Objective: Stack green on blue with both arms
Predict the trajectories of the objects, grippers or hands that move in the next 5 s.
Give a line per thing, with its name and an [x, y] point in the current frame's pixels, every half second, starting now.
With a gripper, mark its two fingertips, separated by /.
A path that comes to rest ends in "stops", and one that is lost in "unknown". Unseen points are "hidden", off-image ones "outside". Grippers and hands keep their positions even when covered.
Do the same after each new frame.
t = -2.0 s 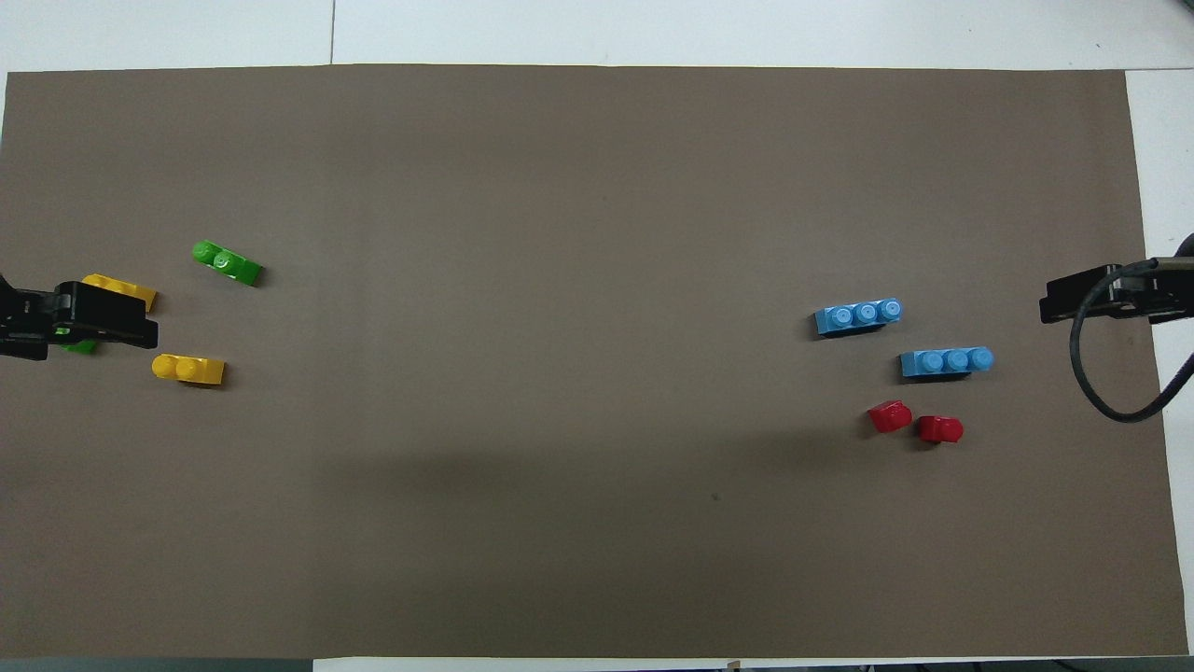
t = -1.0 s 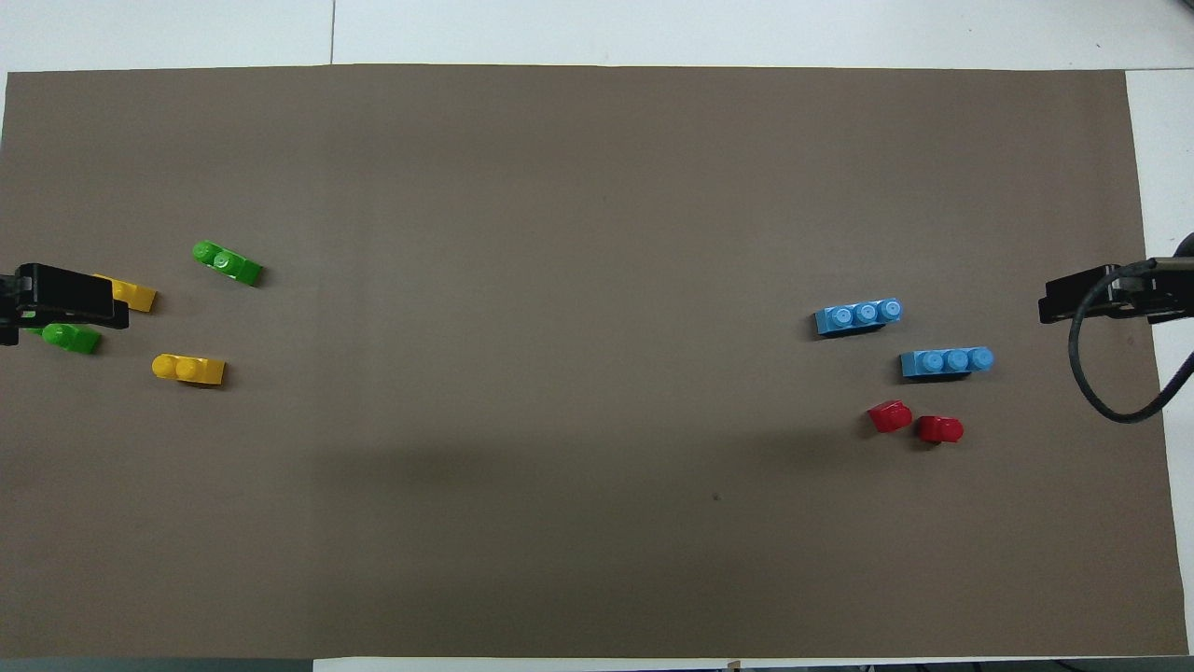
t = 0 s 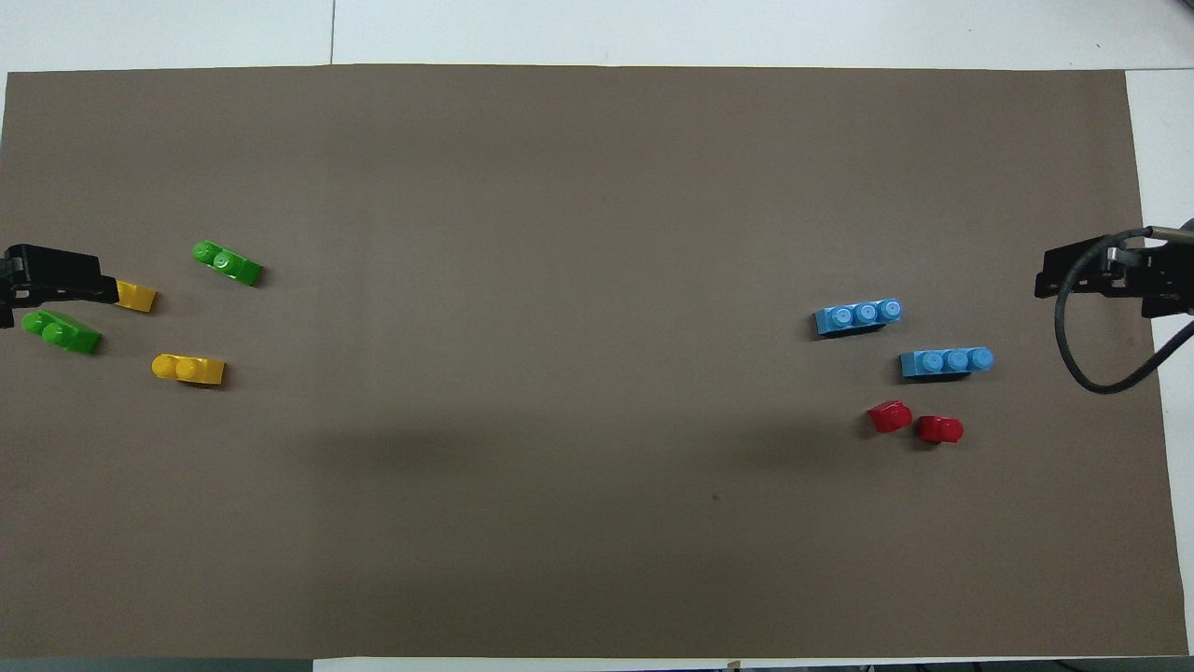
robot's left gripper: [105, 290]/[10, 319] [119, 302]/[34, 349] [150, 320]/[69, 368] [170, 338]/[91, 386] [171, 316]/[103, 371] [172, 292]/[115, 352] [186, 257]/[140, 318] [198, 219]/[164, 282] [195, 194]/[165, 255] [217, 213]/[190, 271] [224, 222]/[196, 280]
robot's right gripper: [1119, 306]/[1026, 270] [1021, 318]/[968, 246] [981, 315]/[950, 239] [951, 312]/[930, 238] [923, 311]/[909, 244] [915, 324]/[899, 254] [914, 334]/[897, 269] [905, 341]/[891, 278] [899, 348]/[887, 290] [883, 335]/[876, 295] [881, 320]/[877, 297]

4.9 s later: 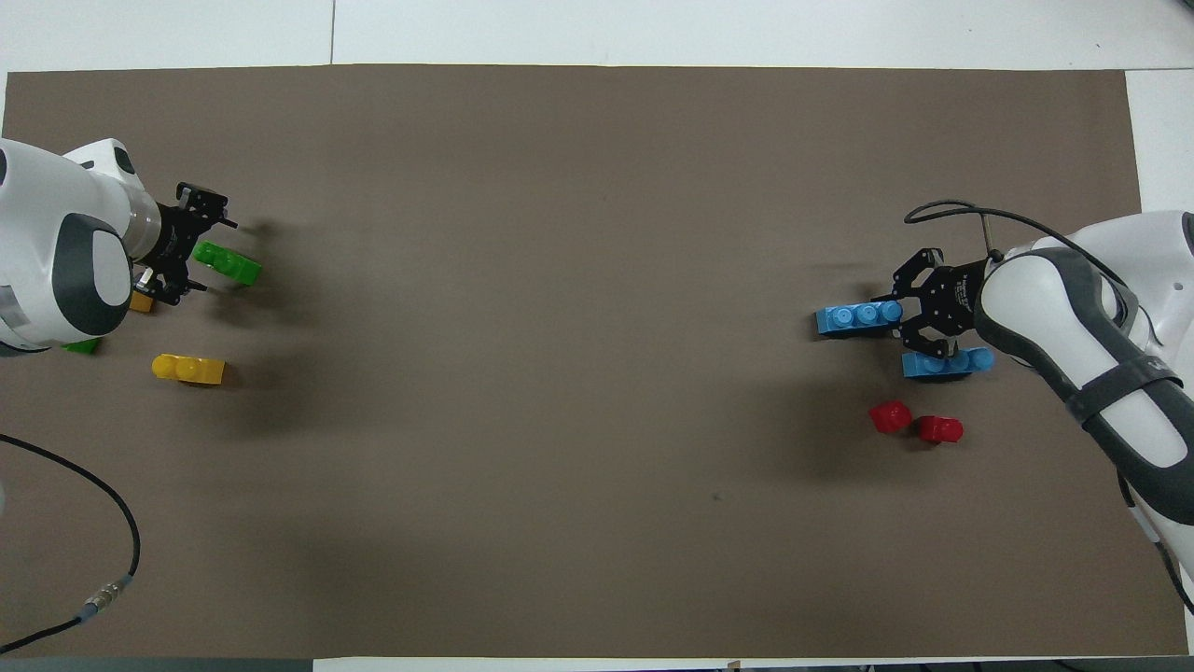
green toy brick: [228, 263] [228, 263] [232, 262] [250, 261] [306, 273] [428, 301] [500, 337] [530, 361] [536, 369] [539, 374] [543, 377]
blue toy brick: [858, 317] [839, 285] [736, 284] [644, 308] [609, 328] [583, 355] [573, 365] [569, 371] [565, 374] stops
robot's left gripper: [224, 222]/[196, 280] [223, 227]/[201, 275] [221, 241]/[211, 262] [236, 242]/[224, 265] [316, 248]/[308, 274] [430, 277]/[425, 304] [492, 329]/[489, 356] [515, 346]/[513, 373] [518, 349]/[516, 375] [521, 355]/[519, 381] [529, 360]/[527, 385]
robot's right gripper: [880, 323]/[876, 300] [871, 287]/[866, 262] [755, 292]/[750, 266] [668, 317]/[667, 291] [611, 352]/[611, 327] [596, 376]/[597, 352] [593, 380]/[595, 356] [589, 385]/[592, 361] stops

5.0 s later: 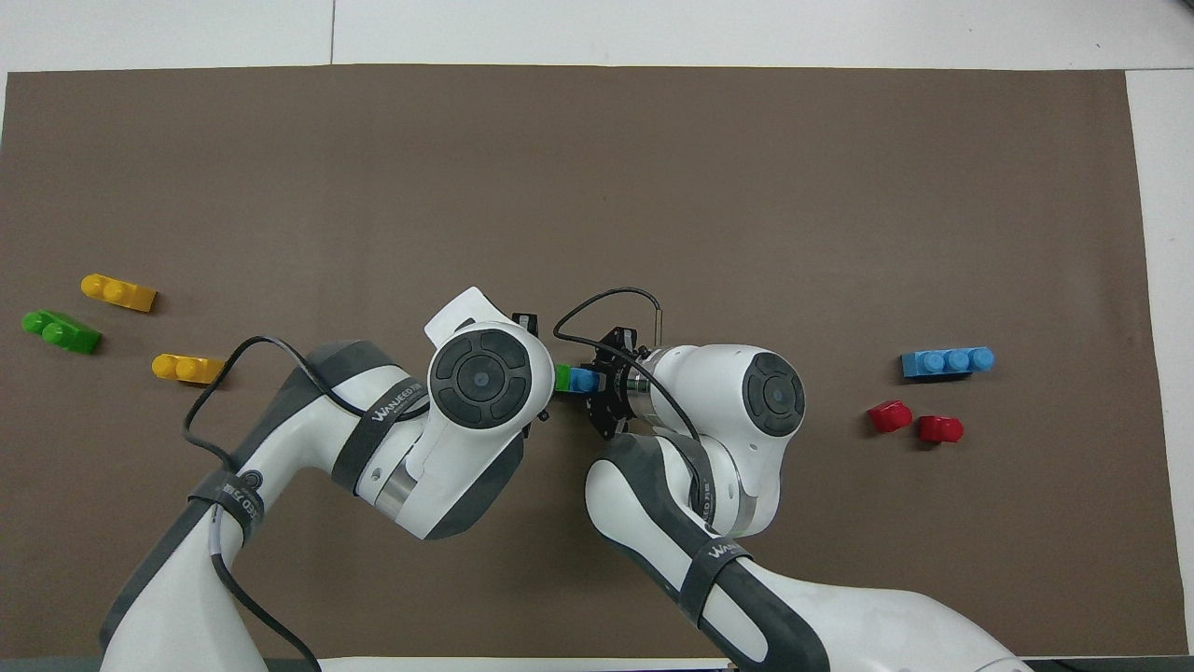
robot's left gripper: [529, 360]/[527, 385] [532, 361]/[529, 386] [534, 345]/[526, 403] [461, 307]/[447, 380] [353, 264]/[322, 337] [248, 266]/[181, 323] [194, 316]/[98, 333] [197, 339]/[100, 351] [189, 322]/[93, 333] [180, 320]/[80, 327] [179, 319]/[80, 326]
robot's right gripper: [584, 392]/[586, 369] [584, 394]/[586, 370] [584, 394]/[586, 370] [584, 394]/[586, 370] [592, 403]/[596, 364] [627, 397]/[633, 337] [728, 357]/[716, 288] [935, 310]/[870, 265] [1051, 311]/[962, 292] [1136, 322]/[1033, 314] [1155, 331]/[1050, 324]

